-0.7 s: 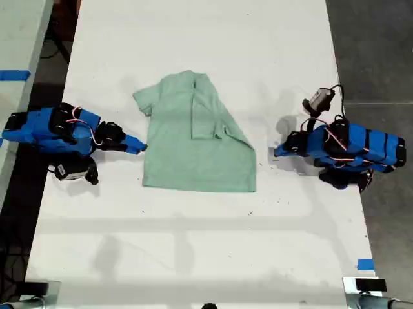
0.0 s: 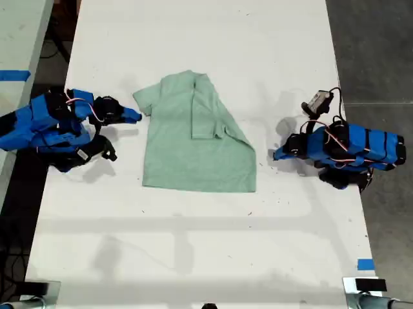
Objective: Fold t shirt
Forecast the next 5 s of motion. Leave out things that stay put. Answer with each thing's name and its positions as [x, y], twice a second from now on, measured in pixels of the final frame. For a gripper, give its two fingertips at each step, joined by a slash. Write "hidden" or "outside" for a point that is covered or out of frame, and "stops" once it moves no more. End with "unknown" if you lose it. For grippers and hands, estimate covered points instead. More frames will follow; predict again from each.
robot's left gripper: [140, 127]/[141, 127] [138, 95]/[148, 93] [146, 88]/[146, 88] [201, 102]/[207, 101] [157, 74]/[157, 74] [147, 129]/[147, 129] stops

